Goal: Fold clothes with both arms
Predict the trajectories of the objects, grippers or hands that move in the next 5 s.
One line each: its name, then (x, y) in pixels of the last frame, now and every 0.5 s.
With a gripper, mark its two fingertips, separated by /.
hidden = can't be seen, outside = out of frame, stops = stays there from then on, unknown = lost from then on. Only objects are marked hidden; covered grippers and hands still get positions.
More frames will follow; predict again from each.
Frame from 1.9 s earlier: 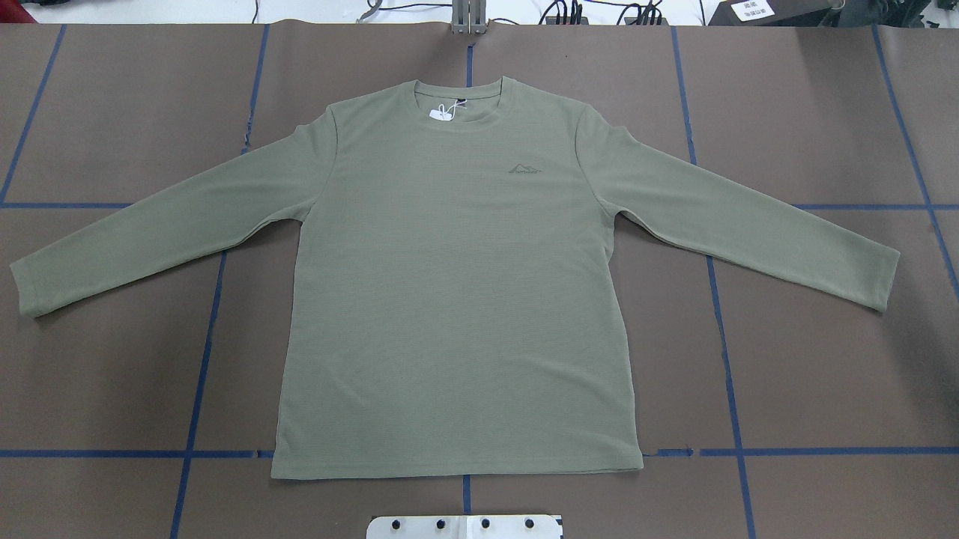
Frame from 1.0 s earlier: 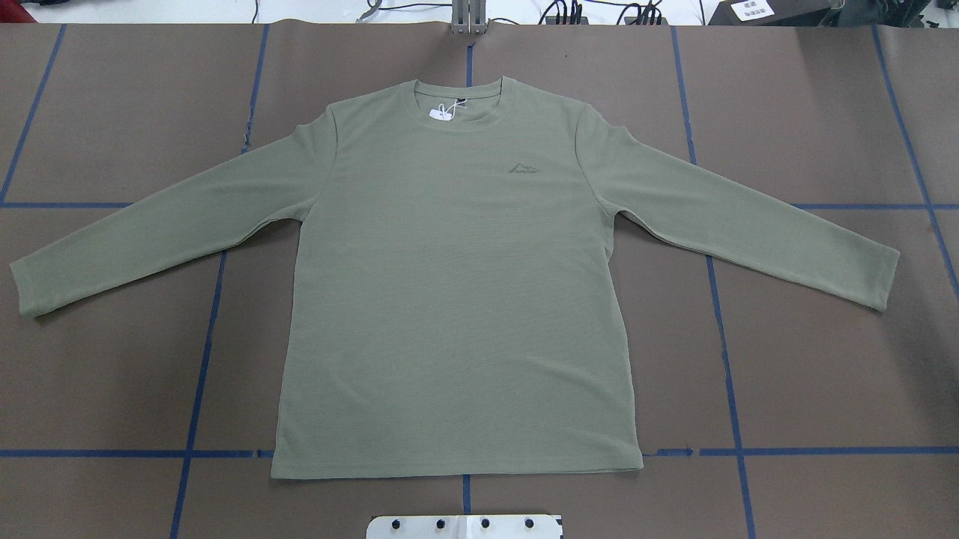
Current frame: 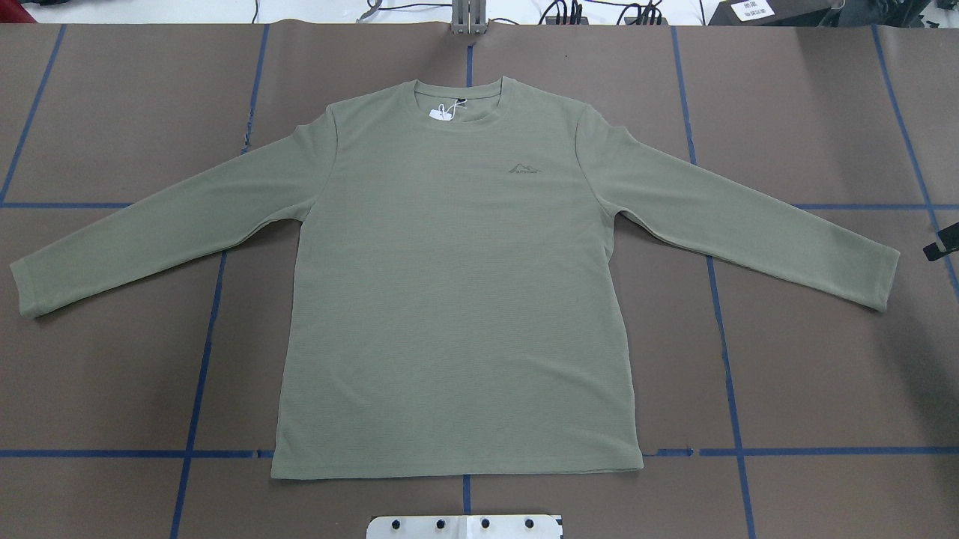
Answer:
olive green long-sleeve shirt: (457, 277) (457, 277) (457, 277) (457, 277) (457, 277) (457, 277) (457, 277) (446, 276) (430, 276) (419, 277) (416, 280)
robot's right gripper: (909, 252)/(958, 252) (885, 236)/(932, 244) (880, 246)/(926, 256) (875, 249)/(916, 258) (876, 252)/(910, 259) (887, 256)/(892, 257) (876, 247)/(878, 247) (797, 205)/(799, 206) (607, 177)/(609, 178) (427, 138)/(429, 139) (342, 151)/(343, 152)

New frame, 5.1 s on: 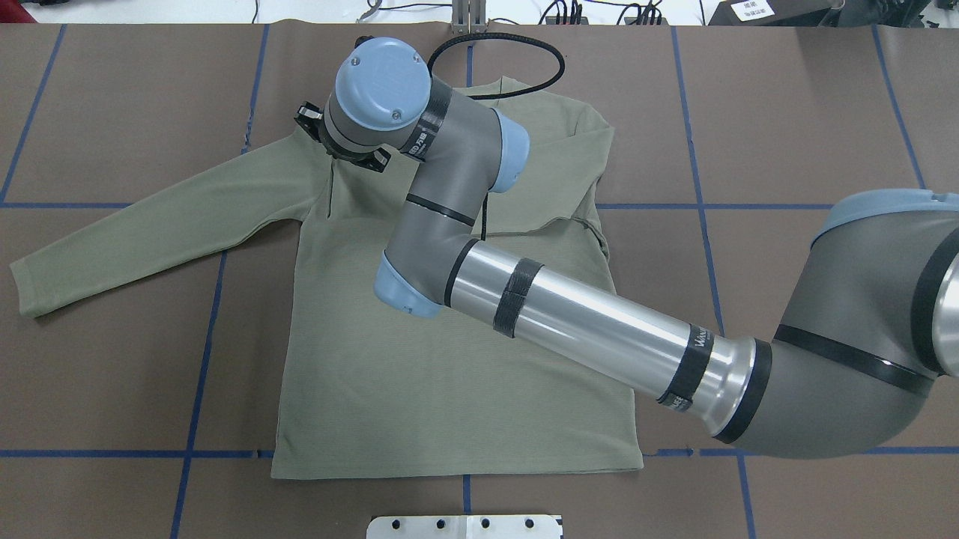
robot's left gripper: outside outside outside outside outside/(43, 212) outside/(34, 237) (5, 254)/(43, 259) (4, 268)/(36, 272) (13, 269)/(33, 272) (39, 266)/(41, 267) (88, 232)/(89, 232)
robot's right gripper: (337, 151)/(339, 152) (320, 158)/(323, 160) (291, 129)/(330, 159) (399, 99)/(443, 141) (582, 59)/(625, 99) (662, 52)/(705, 88) (666, 53)/(709, 89) (666, 53)/(709, 89) (667, 52)/(710, 89) (671, 55)/(714, 91) (688, 54)/(730, 91)

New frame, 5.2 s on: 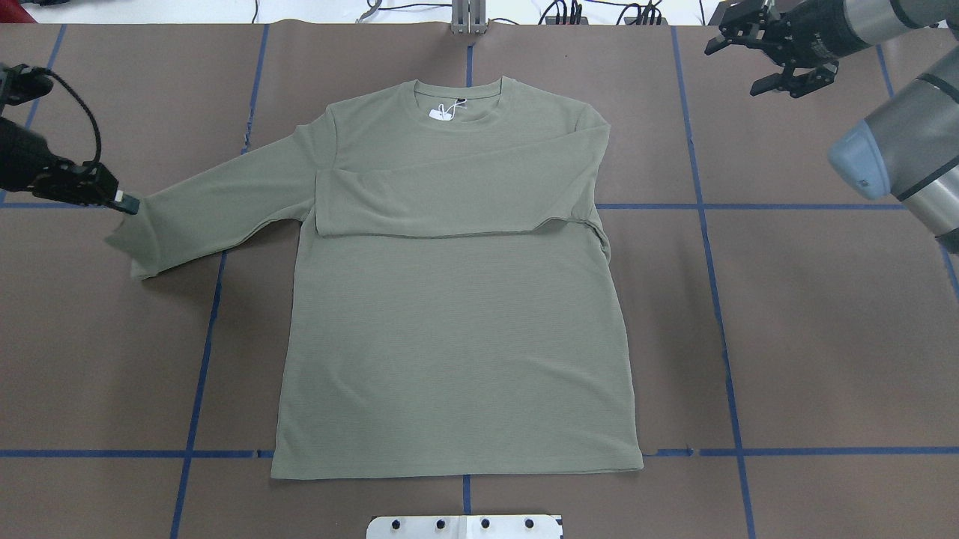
olive green long-sleeve shirt: (432, 280) (450, 284) (458, 287) stops
robot's left gripper: (147, 208)/(148, 208) (410, 167)/(411, 166) (582, 144)/(584, 143) (596, 153)/(610, 144) (564, 183)/(603, 158) (458, 238)/(495, 215) (387, 275)/(426, 253) (366, 285)/(406, 263) stops
robot's right gripper: (711, 54)/(753, 91) (783, 73)/(824, 106) (804, 90)/(846, 122) (806, 93)/(848, 125) (751, 115)/(793, 147) (662, 252)/(708, 281) (618, 372)/(666, 400) (609, 424)/(656, 455) (611, 445)/(658, 477) (615, 450)/(653, 476) (626, 459)/(630, 461)

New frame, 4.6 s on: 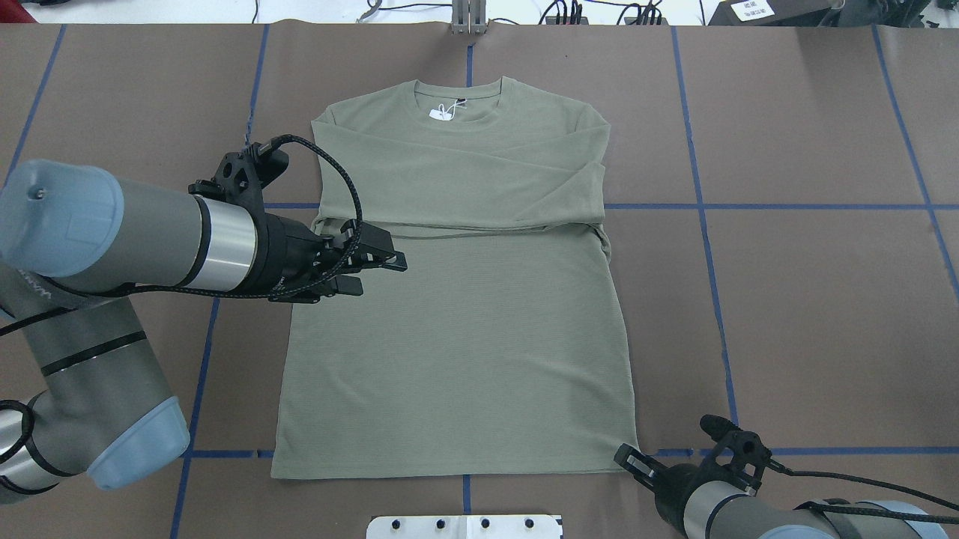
olive green long-sleeve shirt: (458, 287) (458, 287) (458, 287) (458, 287) (458, 287) (458, 287) (458, 287) (458, 287) (458, 287) (467, 306) (470, 308)
robot's left gripper: (364, 285)/(404, 263) (363, 284)/(404, 261) (320, 330)/(360, 306) (282, 422)/(324, 400) (263, 468)/(300, 450) (262, 482)/(296, 466) (263, 487)/(294, 474) (279, 479)/(284, 476) (285, 471)/(285, 470) (287, 514)/(288, 514) (290, 519)/(291, 519)
robot's right gripper: (618, 453)/(646, 472) (627, 458)/(628, 459) (624, 457)/(625, 458) (623, 456)/(625, 457) (624, 456)/(625, 457) (624, 456)/(626, 457) (626, 455)/(627, 457) (626, 453)/(628, 455) (627, 450)/(628, 452) (655, 469)/(657, 470) (669, 460)/(671, 461)

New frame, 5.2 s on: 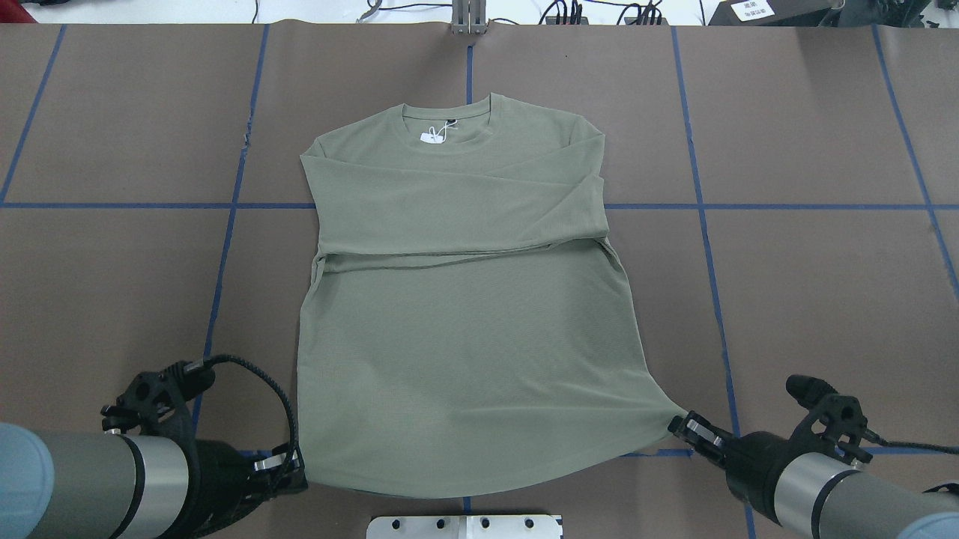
olive green long-sleeve shirt: (470, 305) (467, 255) (466, 235) (464, 214) (463, 199) stops
robot's left gripper: (301, 482)/(302, 482) (328, 321)/(329, 321) (302, 193)/(303, 193) (301, 148)/(302, 148) (301, 128)/(301, 128) (305, 124)/(305, 124) (301, 118)/(303, 118) (290, 121)/(302, 118) (292, 127)/(310, 123) (293, 123)/(311, 118) (292, 117)/(310, 113)
robot's right gripper: (672, 430)/(674, 431) (654, 309)/(656, 310) (632, 188)/(634, 189) (620, 133)/(621, 134) (613, 116)/(615, 117) (609, 123)/(611, 124) (596, 117)/(617, 129) (599, 139)/(627, 155) (607, 194)/(640, 218) (606, 233)/(640, 259) (609, 250)/(641, 274)

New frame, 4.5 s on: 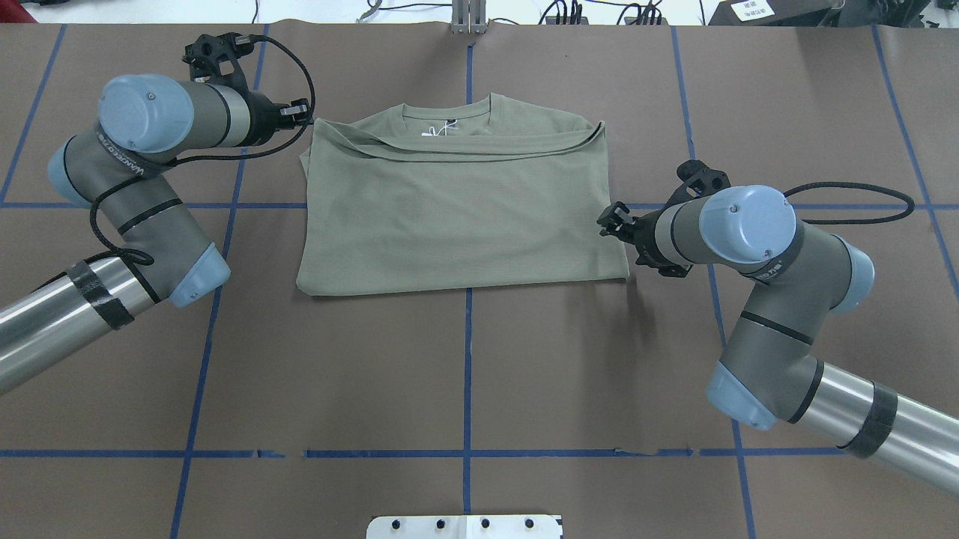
olive green long-sleeve shirt: (460, 199) (461, 200) (461, 201) (466, 208) (509, 262) (547, 366) (553, 377) stops
robot's left gripper: (293, 123)/(311, 119) (292, 117)/(310, 113) (291, 115)/(309, 111) (288, 116)/(306, 111) (305, 162)/(323, 153) (342, 230)/(364, 216) (355, 292)/(385, 273) (359, 354)/(392, 333) (355, 352)/(384, 334) (355, 344)/(381, 329) (361, 335)/(377, 326)
robot's right gripper: (606, 232)/(639, 259) (609, 250)/(641, 274) (618, 267)/(629, 275) (633, 289)/(633, 289) (655, 408)/(656, 409) outside outside (638, 416)/(690, 458) (631, 348)/(677, 389) stops

